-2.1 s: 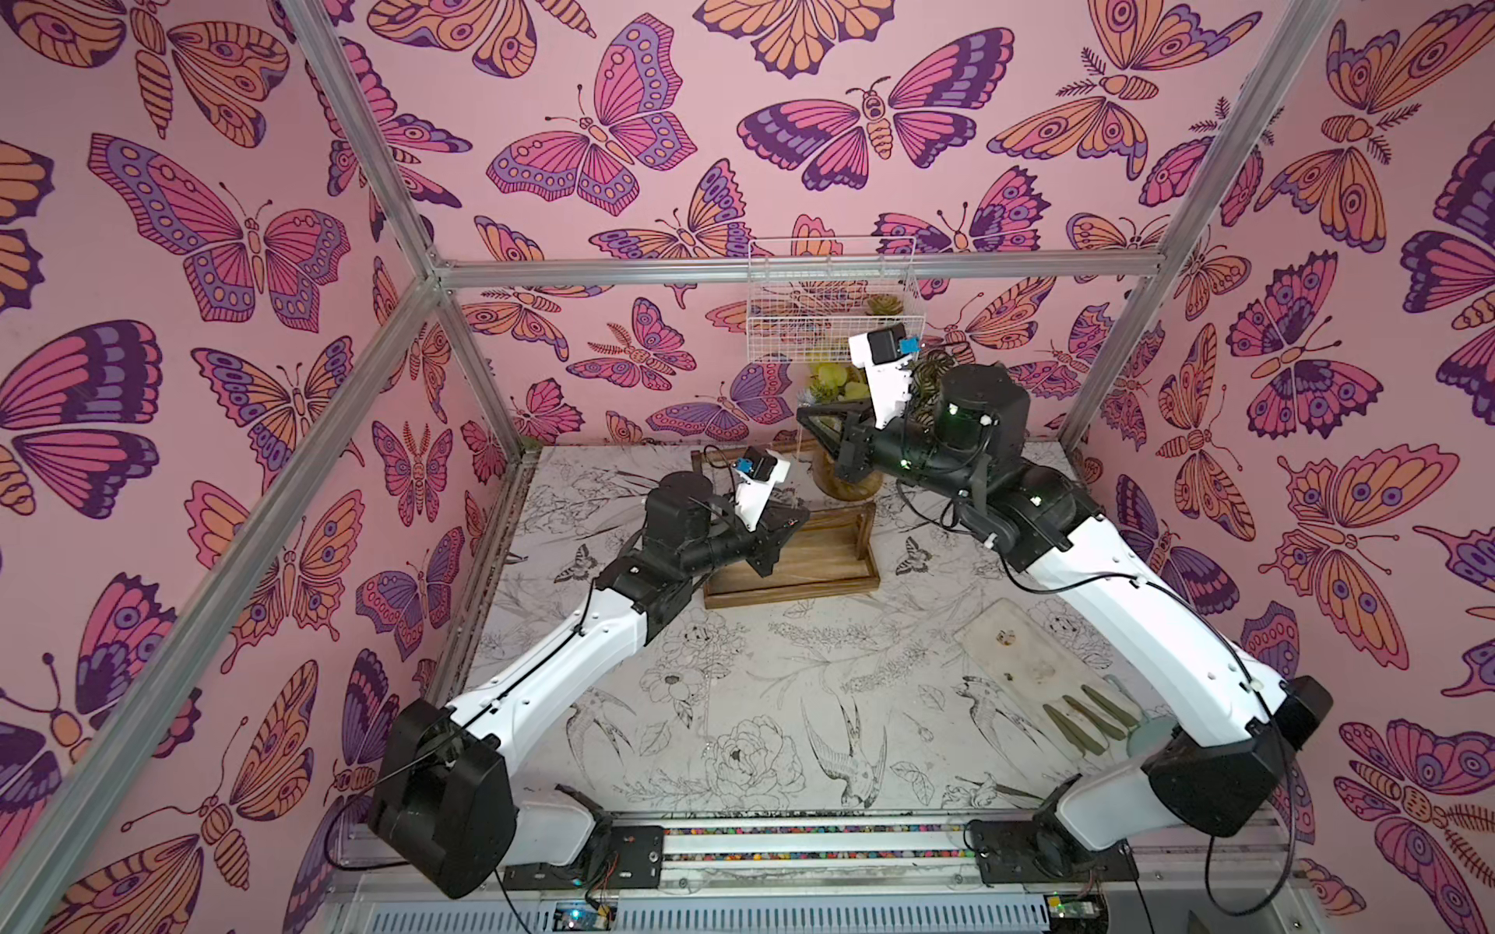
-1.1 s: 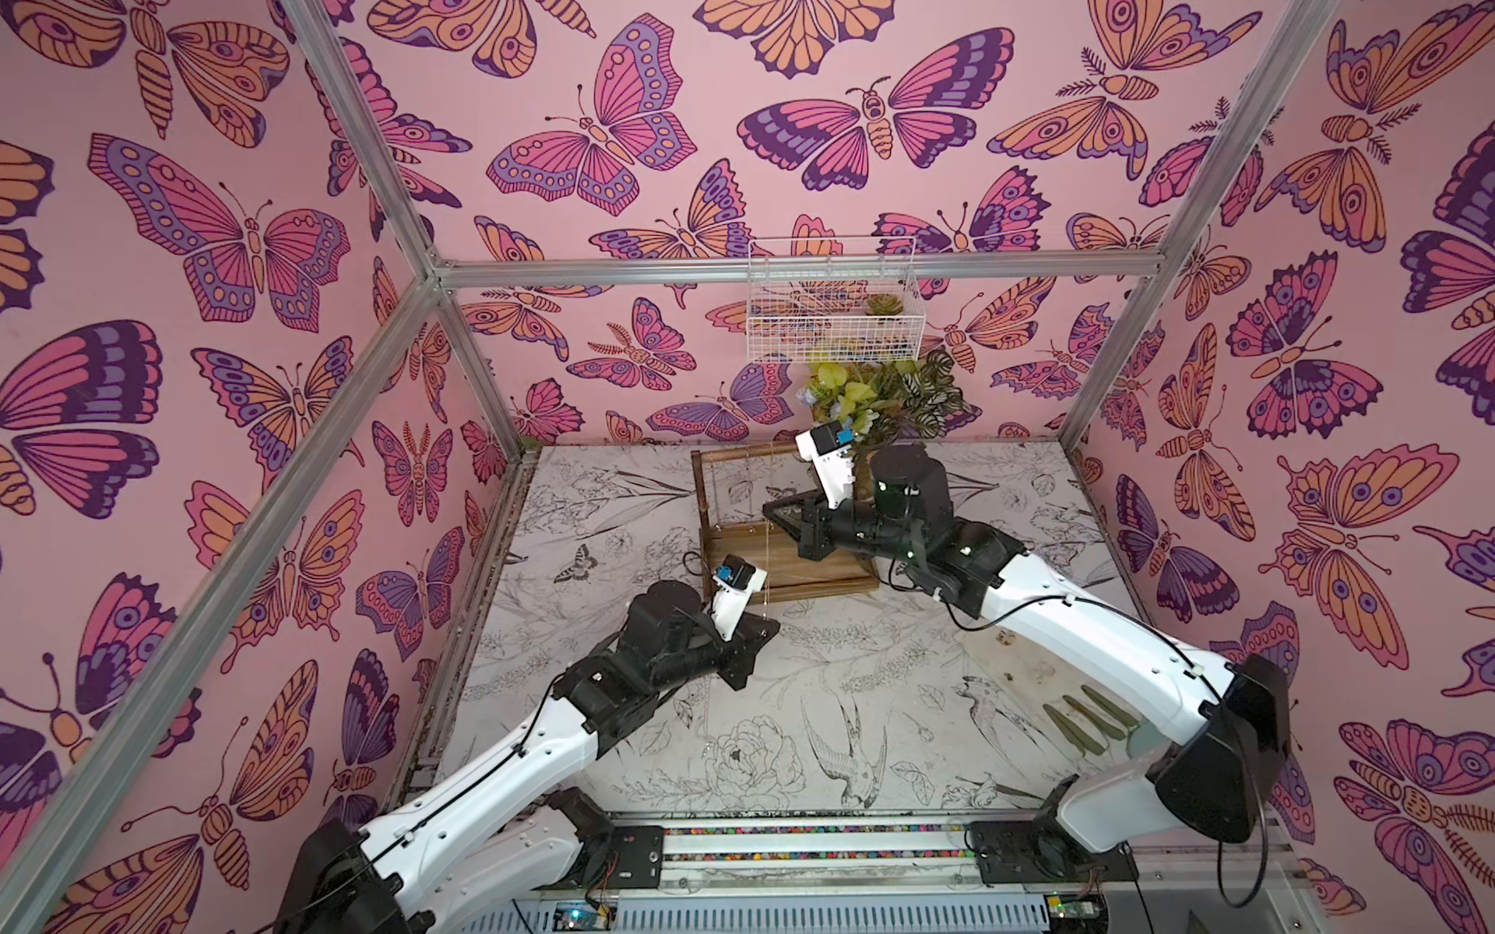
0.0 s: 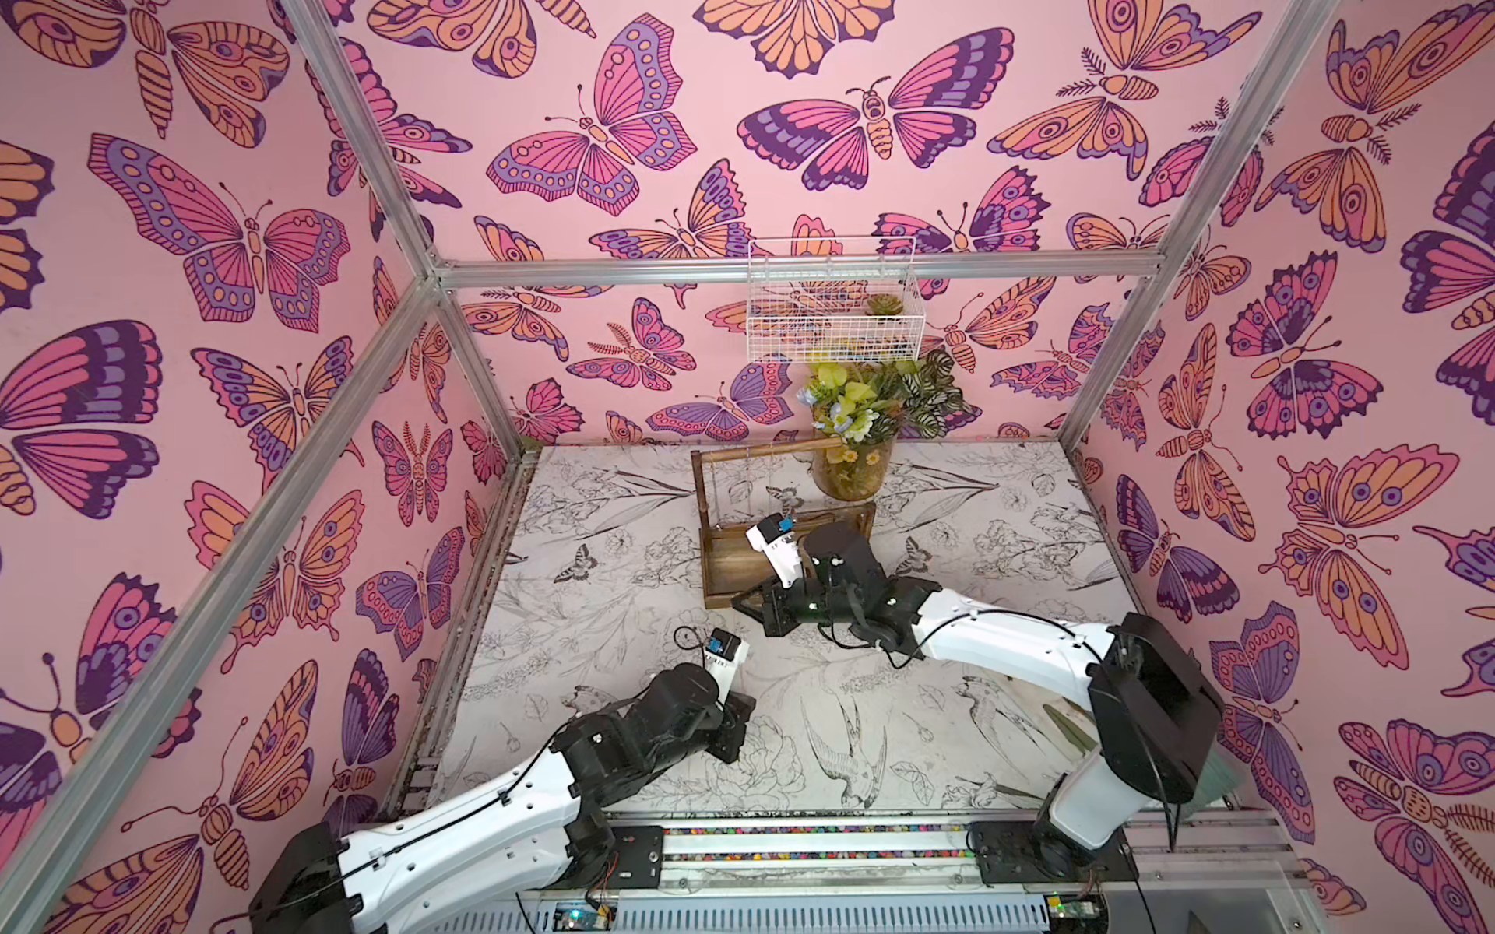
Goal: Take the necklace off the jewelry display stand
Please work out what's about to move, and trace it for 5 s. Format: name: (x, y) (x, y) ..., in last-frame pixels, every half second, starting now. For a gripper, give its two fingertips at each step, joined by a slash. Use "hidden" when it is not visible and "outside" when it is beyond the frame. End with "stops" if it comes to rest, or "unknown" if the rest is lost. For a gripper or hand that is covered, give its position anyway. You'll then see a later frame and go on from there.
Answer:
thin gold necklace with pendant: (738, 665) (740, 684) (738, 696) stops
robot's left gripper: (752, 701)/(753, 702) (744, 721)/(745, 721) (734, 738)/(736, 738) (737, 739)/(738, 739) (738, 743)/(740, 743) (738, 744)/(740, 745) (737, 745)/(742, 747) (725, 744)/(749, 752) (717, 727)/(760, 744) (697, 670)/(752, 683) (670, 610)/(728, 613)
robot's right gripper: (733, 603)/(734, 602) (738, 622)/(740, 621) (737, 634)/(738, 634) (736, 642)/(738, 642) (735, 645)/(737, 645) (736, 648)/(739, 647) (735, 653)/(746, 649) (733, 652)/(747, 647) (729, 647)/(755, 637) (741, 616)/(774, 605) (774, 561)/(816, 554)

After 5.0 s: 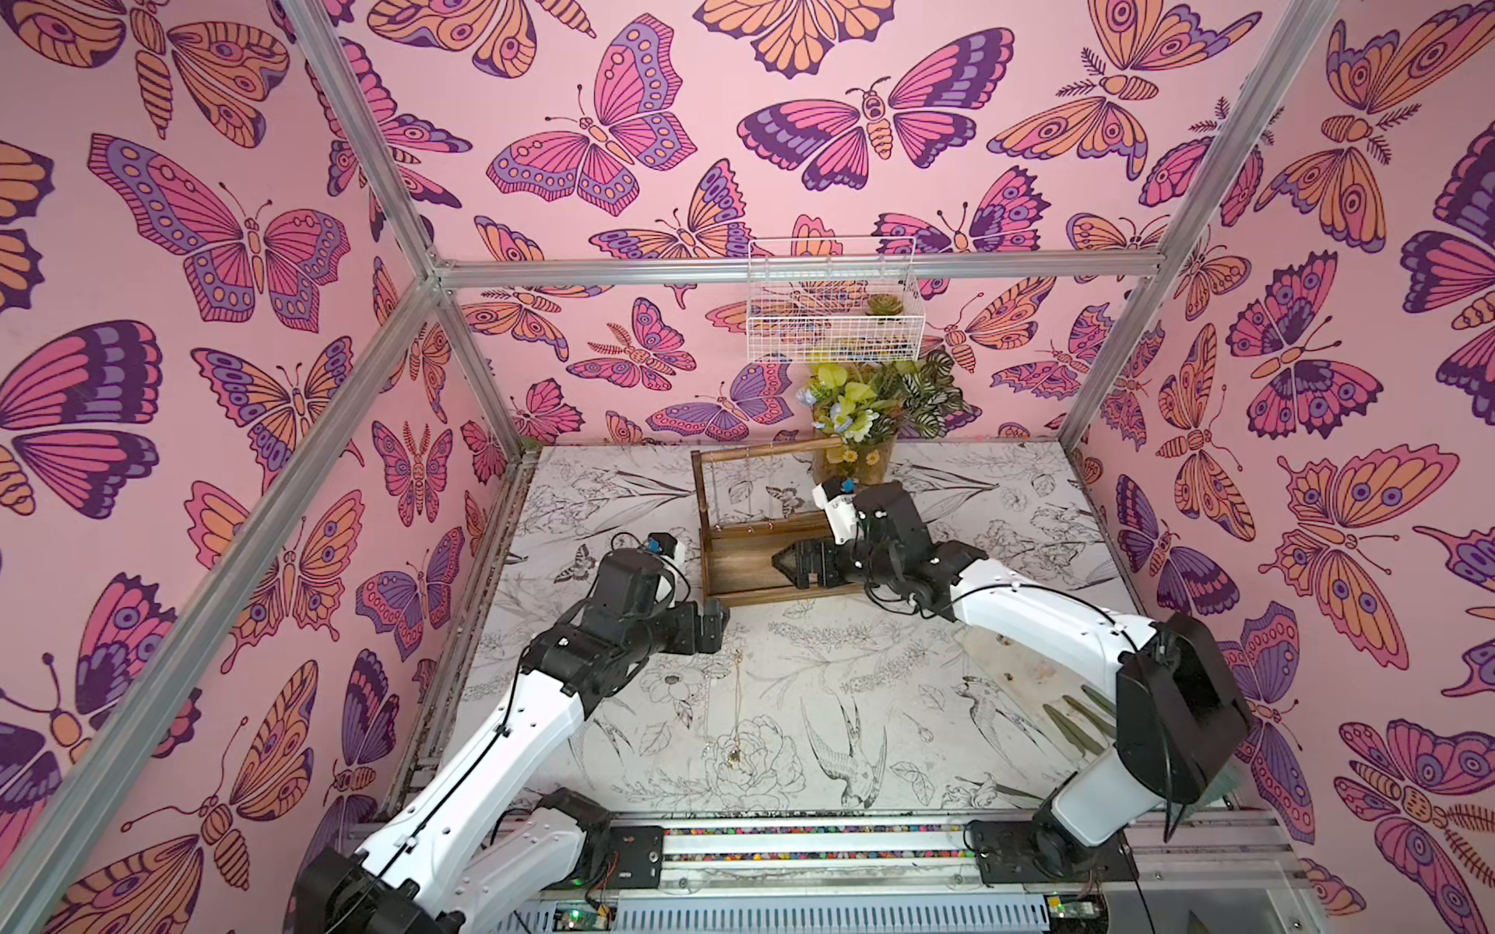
thin gold chain necklace: (773, 488) (773, 488) (773, 488) (773, 488) (773, 488) (773, 488) (773, 488) (783, 490) (810, 490) (838, 488) (854, 485)
robot's left gripper: (670, 610)/(728, 613) (666, 590)/(721, 589) stops
robot's right gripper: (774, 561)/(816, 554) (787, 505)/(822, 499) (762, 485)/(786, 477) (763, 475)/(786, 468) (762, 463)/(778, 458) (768, 462)/(772, 461) (769, 461)/(771, 461) (783, 460)/(784, 460) (811, 450)/(813, 450) (838, 441)/(840, 440) (857, 435)/(859, 435)

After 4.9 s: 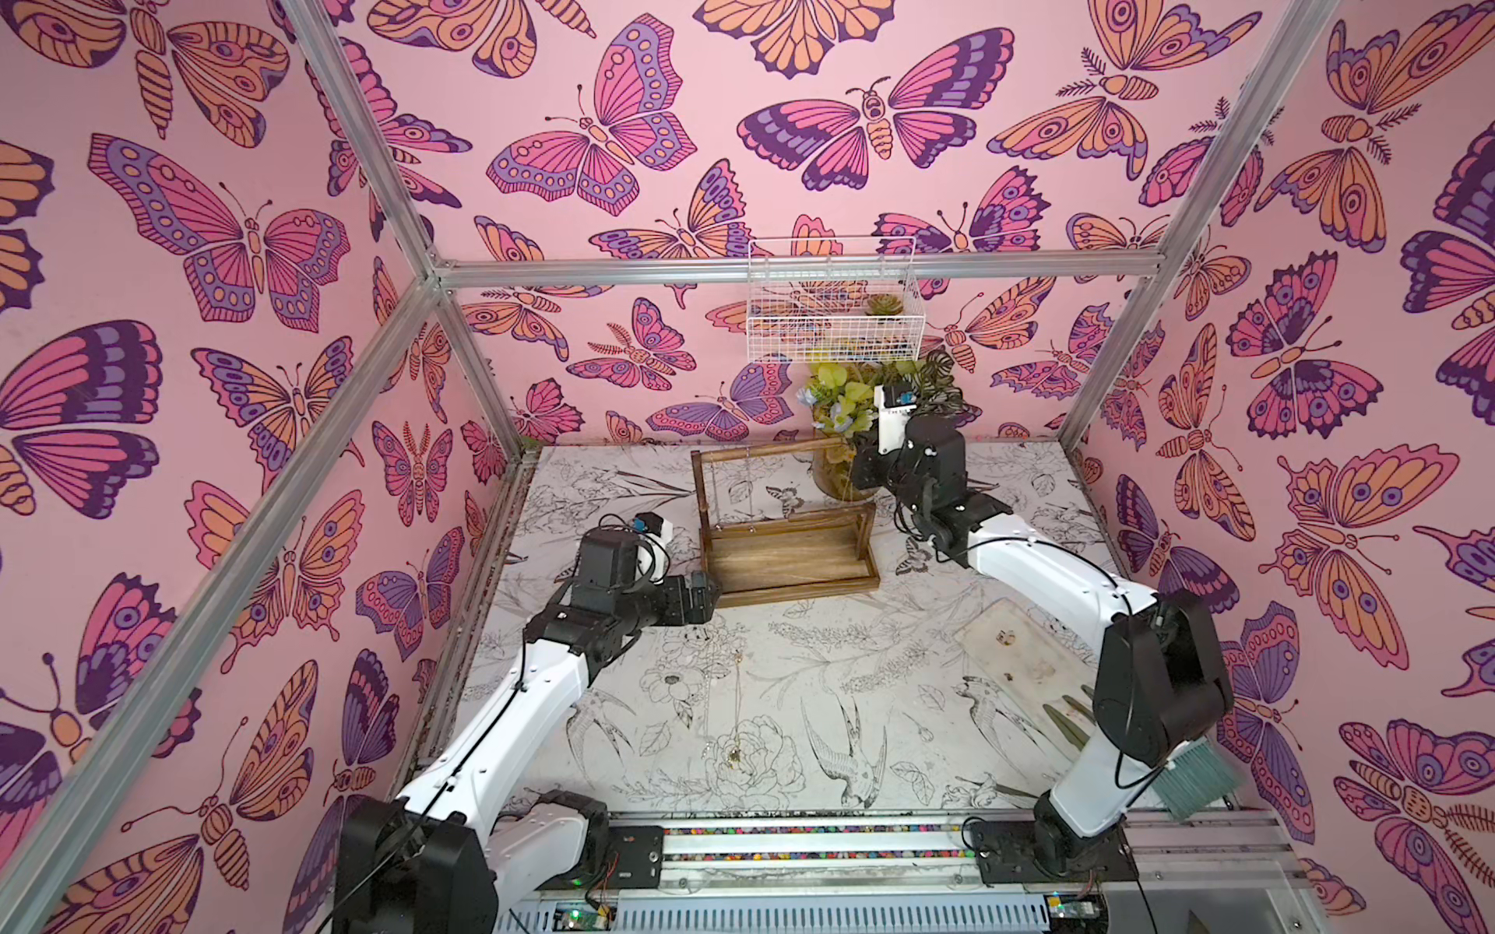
robot's left gripper: (668, 588)/(720, 587) (675, 590)/(727, 590) (700, 582)/(750, 589) (736, 557)/(782, 572) (773, 544)/(815, 573) (799, 518)/(835, 554) (828, 512)/(857, 547) (861, 524)/(873, 544) (863, 527)/(871, 541) stops
robot's right gripper: (854, 435)/(856, 435) (861, 432)/(863, 432) (862, 401)/(863, 400) (852, 399)/(854, 399) (835, 417)/(837, 416) (828, 431)/(829, 431) (836, 432)/(838, 431) (861, 423)/(862, 422) stops

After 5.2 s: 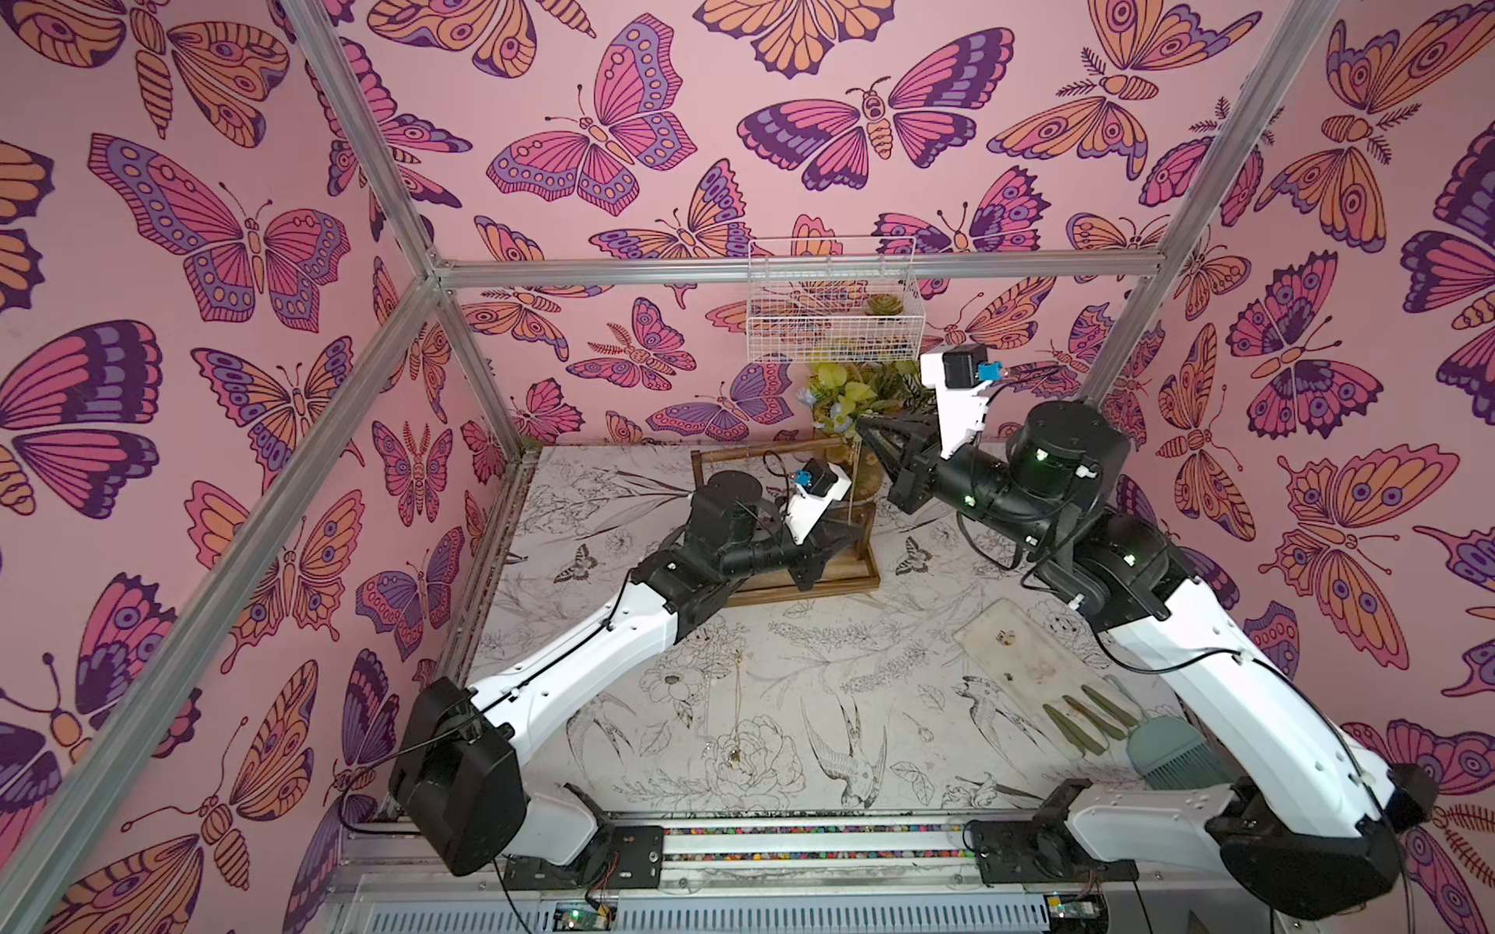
thin gold chain necklace: (850, 488) (836, 511) (820, 545) (808, 581) (797, 616) (788, 650) (780, 676) (777, 688) (777, 696) stops
robot's left gripper: (861, 531)/(863, 533) (846, 547)/(848, 549) (815, 587)/(817, 588) (804, 623)/(805, 624) (801, 651)/(802, 653) (796, 687)/(798, 688) (787, 715)/(789, 716) (780, 723)/(782, 724) (777, 736)/(779, 737) (775, 747)/(777, 748) (772, 753)/(774, 754)
robot's right gripper: (857, 423)/(859, 422) (842, 445)/(844, 445) (811, 495)/(812, 494) (802, 530)/(803, 530) (801, 566)/(803, 565) (792, 600)/(793, 600) (776, 621)/(777, 621) (769, 637)/(771, 636) (770, 646)/(771, 645) stops

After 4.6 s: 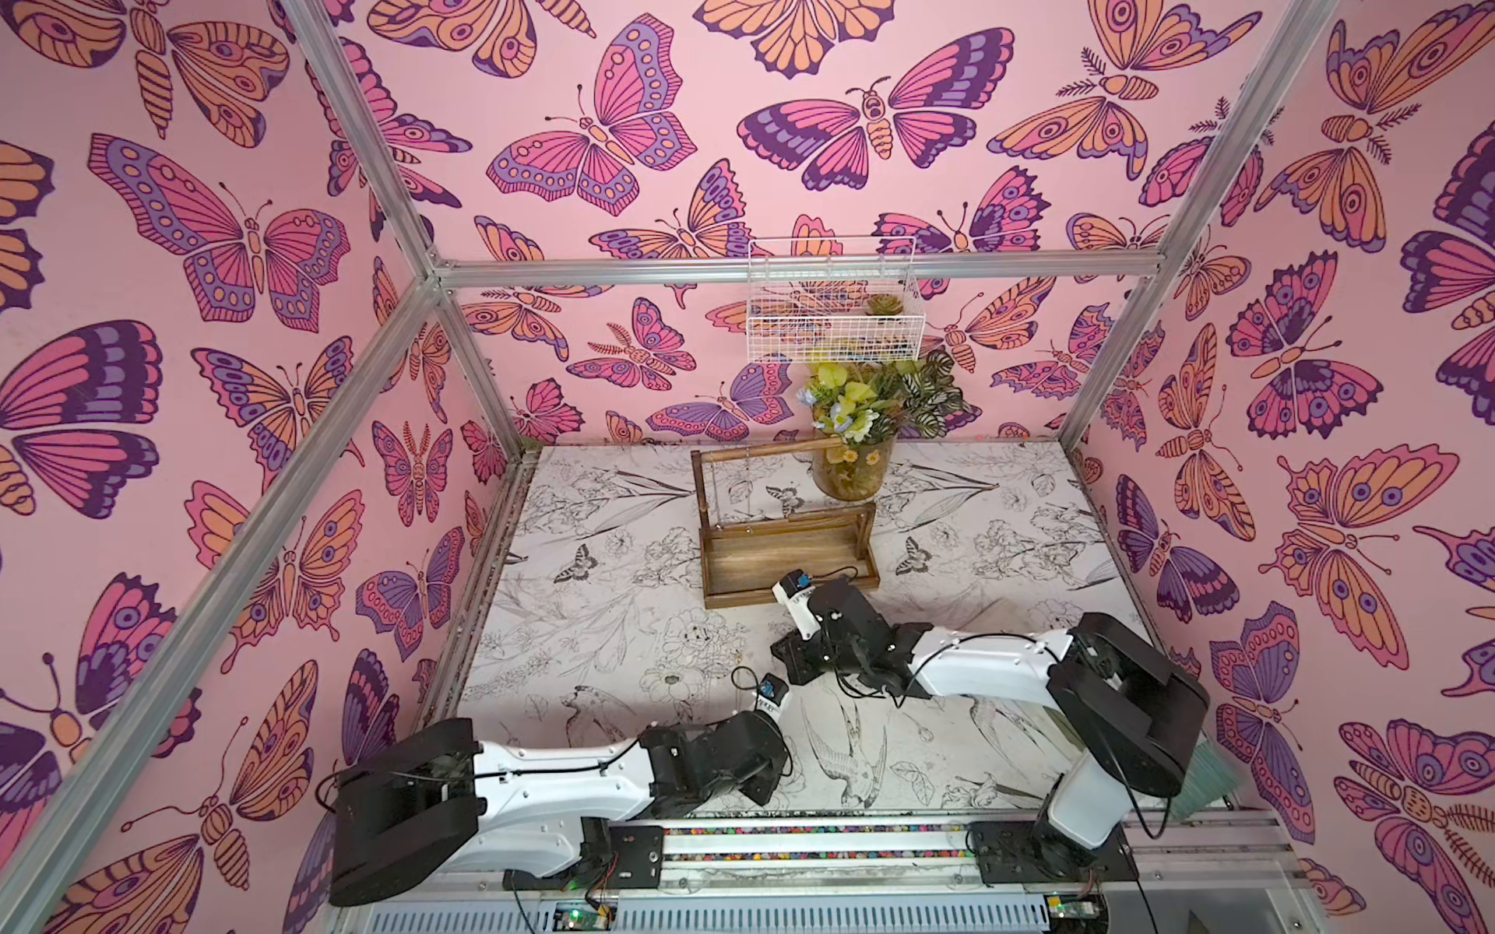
robot's left gripper: (775, 748)/(777, 749) (772, 754)/(774, 755) (779, 753)/(781, 754) (780, 754)/(783, 755) (780, 755)/(782, 757) (779, 755)/(783, 758) (775, 756)/(787, 763) (762, 753)/(785, 766) (754, 752)/(781, 768) (738, 735)/(774, 757) (692, 662)/(746, 680)
robot's right gripper: (772, 651)/(773, 650) (775, 657)/(776, 656) (774, 656)/(776, 655) (771, 652)/(772, 651) (769, 652)/(770, 651) (770, 656)/(771, 655) (770, 656)/(771, 655) (770, 655)/(771, 654) (765, 653)/(778, 645) (770, 640)/(791, 629) (787, 582)/(825, 567)

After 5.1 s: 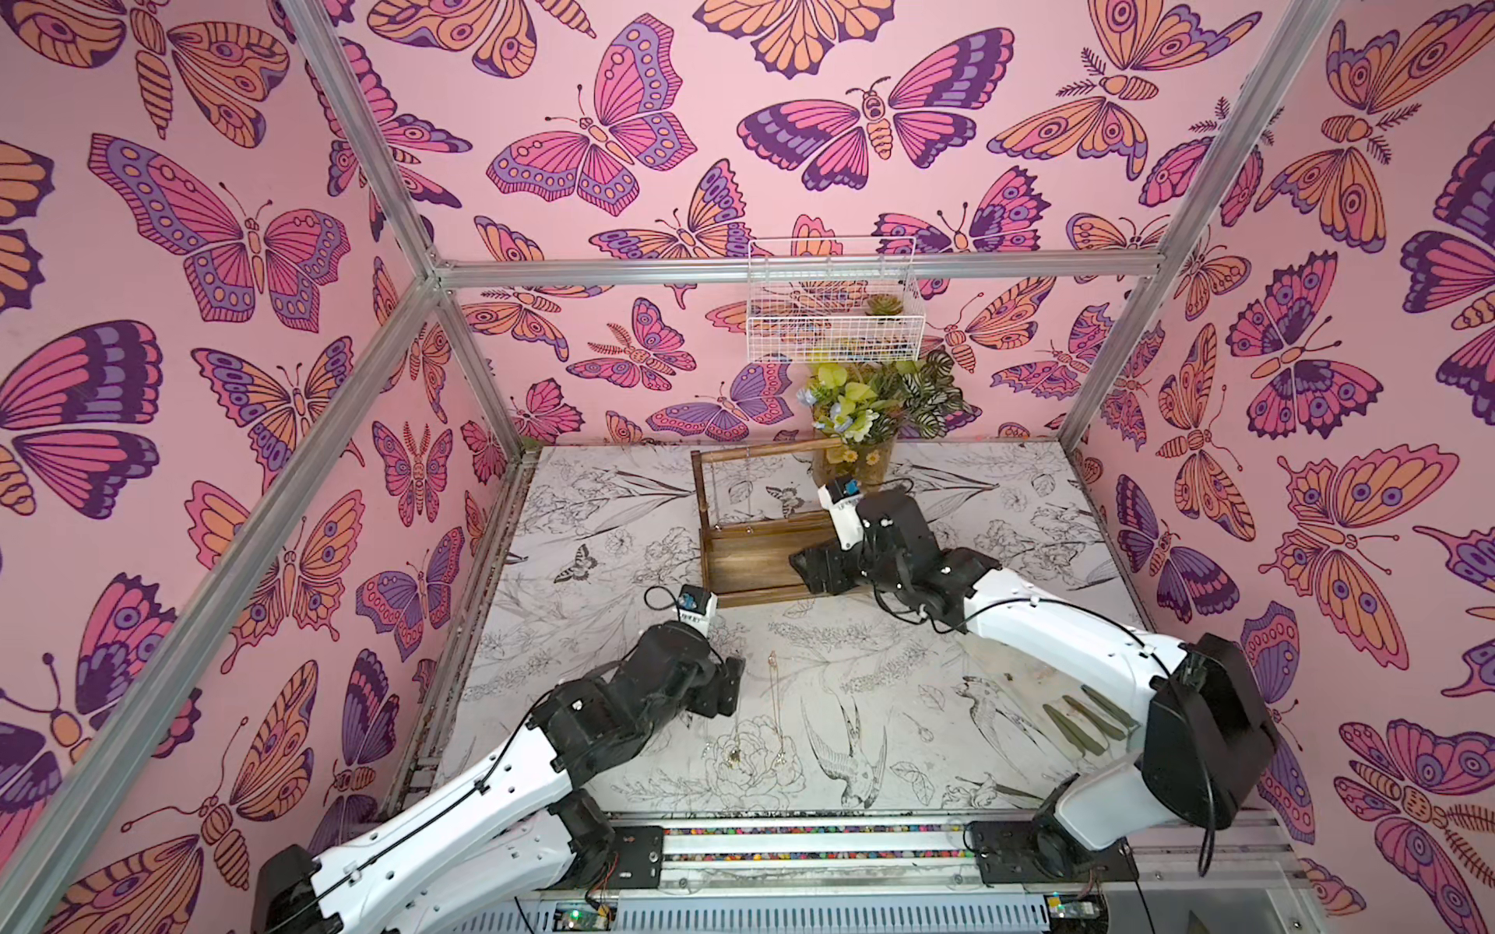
fine chain necklace: (747, 490) (747, 490) (747, 490) (747, 490) (747, 490) (747, 490) (751, 492) (769, 493) (802, 491) (830, 488) (854, 485)
robot's left gripper: (688, 647)/(743, 663) (676, 624)/(729, 633) (674, 620)/(727, 628) (670, 623)/(722, 630) (665, 624)/(718, 631) (665, 627)/(718, 634) (664, 627)/(717, 634) (666, 628)/(718, 635) (668, 629)/(721, 636) (672, 627)/(726, 635) (681, 628)/(735, 640)
robot's right gripper: (790, 561)/(830, 547) (759, 504)/(790, 494) (745, 481)/(769, 474) (733, 477)/(752, 470) (736, 470)/(750, 466) (739, 469)/(742, 469) (745, 466)/(747, 466) (769, 463)/(770, 463) (801, 457)/(803, 456) (836, 443)/(838, 442) (856, 437)/(857, 437)

